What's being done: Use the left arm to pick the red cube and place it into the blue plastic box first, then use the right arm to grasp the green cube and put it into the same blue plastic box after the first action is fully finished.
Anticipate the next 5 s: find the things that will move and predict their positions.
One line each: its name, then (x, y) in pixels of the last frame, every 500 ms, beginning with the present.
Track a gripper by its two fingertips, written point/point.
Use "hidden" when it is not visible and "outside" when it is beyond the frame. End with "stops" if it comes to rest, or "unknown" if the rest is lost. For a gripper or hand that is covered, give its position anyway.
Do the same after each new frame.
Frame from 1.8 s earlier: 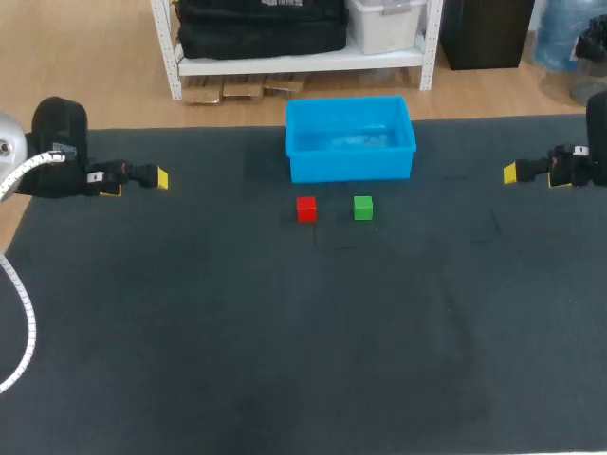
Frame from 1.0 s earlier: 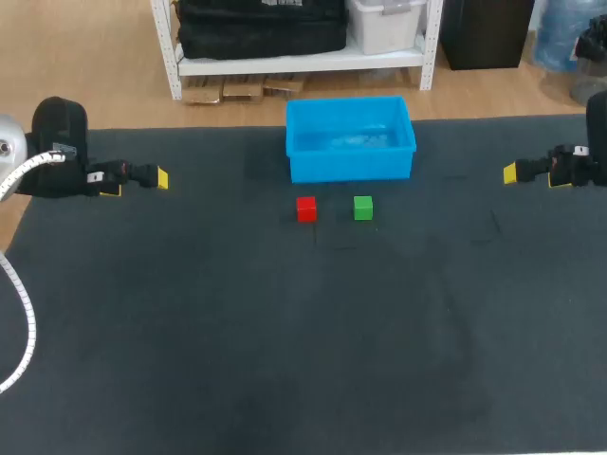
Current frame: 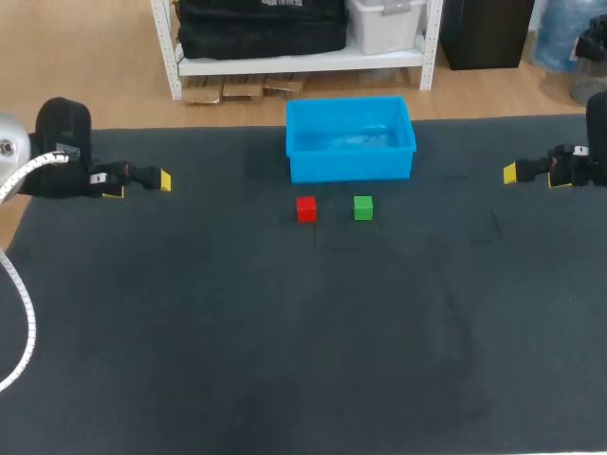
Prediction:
robot's left gripper: (122, 192)/(166, 186) (134, 183)/(180, 180) (157, 180)/(206, 178) (174, 173)/(226, 172) (191, 166)/(244, 165) (199, 153)/(252, 152) (208, 154)/(260, 158) (220, 156)/(274, 157) (239, 167)/(292, 166) (253, 173)/(306, 171) (259, 180)/(312, 179)

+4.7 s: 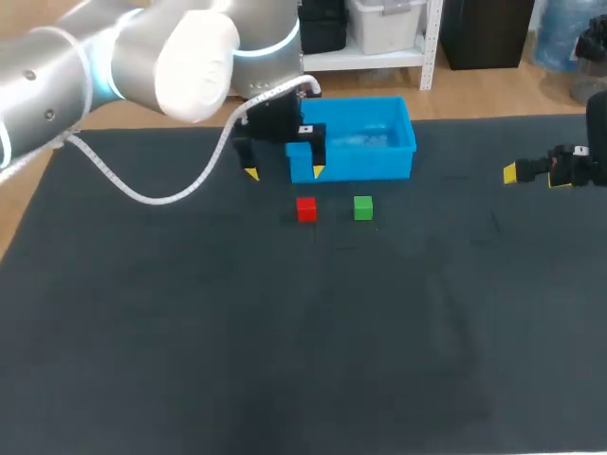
robot's left gripper: (257, 176)/(310, 175) (260, 182)/(312, 182) (266, 189)/(318, 188) (268, 194)/(320, 194) (269, 199)/(320, 199) (273, 204)/(324, 204) (272, 208)/(322, 208) (268, 212)/(318, 212) (265, 214)/(314, 215) (267, 213)/(316, 215) (274, 208)/(323, 209)

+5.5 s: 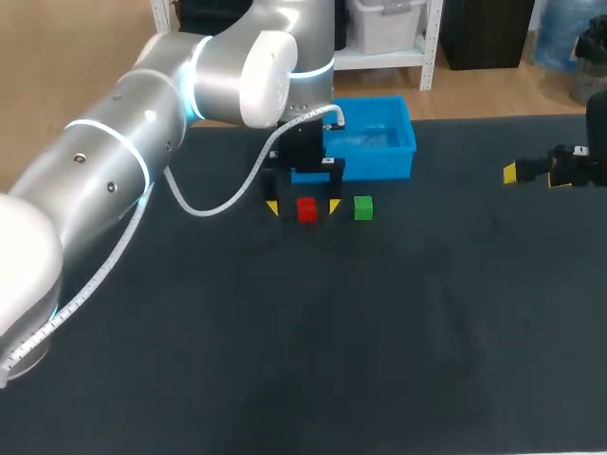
red cube: (306, 209) (306, 209) (304, 208) (302, 207) (297, 197) (296, 183) (294, 167) (290, 152) (285, 139) (282, 127) (288, 113)
robot's left gripper: (276, 211)/(325, 210) (281, 214)/(322, 213) (293, 216)/(310, 215) (291, 213)/(308, 212) (286, 205)/(303, 204) (285, 191)/(302, 189) (282, 173)/(300, 172) (281, 159)/(298, 158) (275, 147)/(292, 145) (273, 132)/(290, 132) (281, 121)/(297, 121)

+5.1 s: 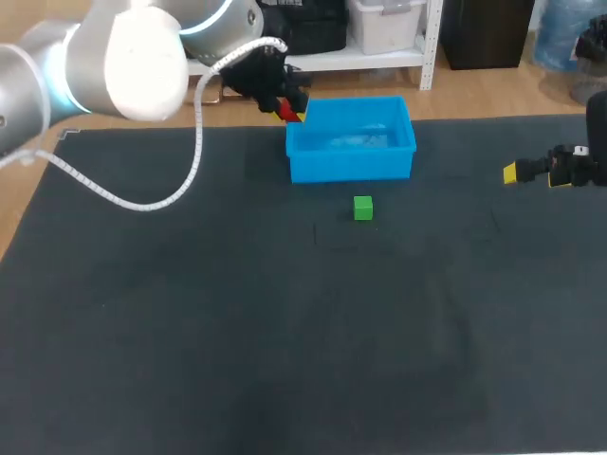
red cube: (289, 110) (296, 103) (303, 96) (308, 92) (313, 93) (318, 93) hidden hidden hidden hidden hidden
robot's left gripper: (282, 117)/(299, 117) (289, 109)/(305, 111) (297, 101)/(314, 103) (302, 97)/(318, 99) (307, 99)/(323, 101) (311, 98)/(327, 101) (311, 101)/(326, 104) (307, 101)/(332, 105) (292, 98)/(338, 105) (293, 98)/(338, 103) (283, 102)/(329, 106)

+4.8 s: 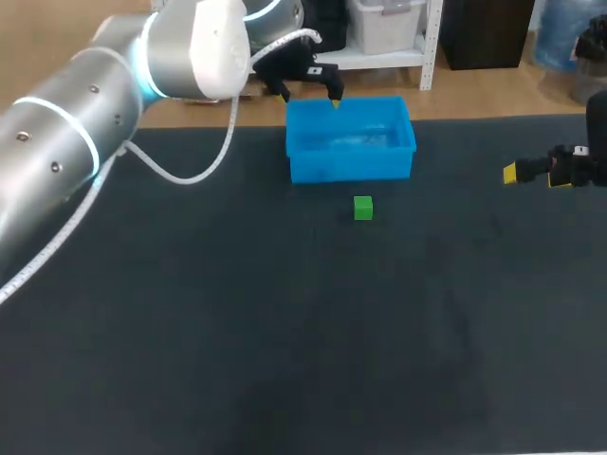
robot's left gripper: (287, 100)/(333, 105) (277, 108)/(323, 110) (269, 122)/(316, 123) (261, 132)/(308, 134) (246, 142)/(292, 143) (229, 151)/(273, 151) (209, 161)/(253, 162) (191, 167)/(234, 168) (180, 169)/(221, 170) stops

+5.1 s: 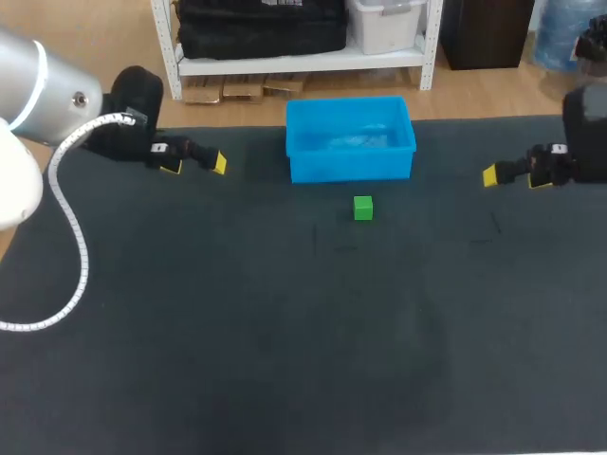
robot's right gripper: (488, 182)/(531, 184) (465, 184)/(508, 185) (437, 174)/(485, 174) (431, 181)/(482, 177) (419, 176)/(470, 170) (404, 166)/(456, 158) (382, 161)/(435, 154) (361, 163)/(413, 158) (344, 170)/(396, 165) (343, 186)/(394, 182) (337, 197)/(388, 193)

